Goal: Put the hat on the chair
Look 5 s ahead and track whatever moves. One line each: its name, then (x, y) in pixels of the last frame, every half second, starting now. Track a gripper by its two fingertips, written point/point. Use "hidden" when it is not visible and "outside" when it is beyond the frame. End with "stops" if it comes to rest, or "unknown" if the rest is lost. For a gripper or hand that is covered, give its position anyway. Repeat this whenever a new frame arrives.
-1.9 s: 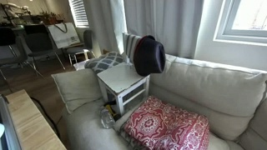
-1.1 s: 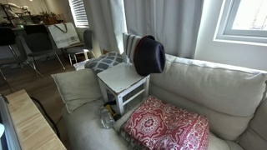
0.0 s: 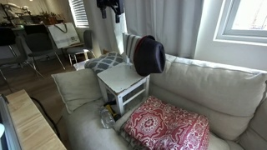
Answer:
dark navy fedora hat: (149, 56) (149, 56) (149, 56) (149, 56) (149, 56) (149, 56) (149, 56) (149, 57) (149, 57) (157, 59) (164, 62)
gripper: (118, 23)/(105, 19) (131, 33)/(119, 28) (136, 36)/(124, 31) (147, 38)/(135, 32) (150, 40)/(139, 33) (148, 42)/(141, 35) (146, 40)/(144, 38) (145, 40)/(145, 40) (147, 38)/(147, 38) (152, 37)/(152, 37) (165, 37)/(164, 37)

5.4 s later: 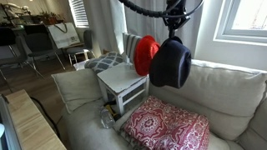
dark navy fedora hat: (170, 63) (151, 66) (123, 64) (117, 63) (112, 60) (111, 62) (114, 66) (118, 69) (111, 72) (108, 70) (110, 70)
gripper: (172, 37)/(172, 37) (154, 38)/(153, 38) (125, 36)/(125, 36) (120, 36)/(120, 36) (115, 35)/(115, 35) (110, 39)/(110, 39) (117, 38)/(117, 38) (117, 44)/(117, 44) (104, 51)/(104, 52) (101, 52)/(101, 52) (104, 54)/(104, 54)

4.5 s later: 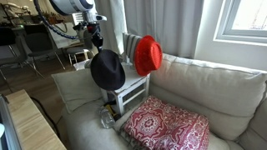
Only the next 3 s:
dark navy fedora hat: (108, 70) (110, 70) (111, 72) (113, 74) (115, 76) stops
gripper: (101, 52)/(101, 52) (104, 54)/(104, 54) (107, 54)/(107, 54) (109, 53)/(105, 52) (109, 43)/(100, 42) (106, 25)/(93, 22) (108, 6)/(94, 3)

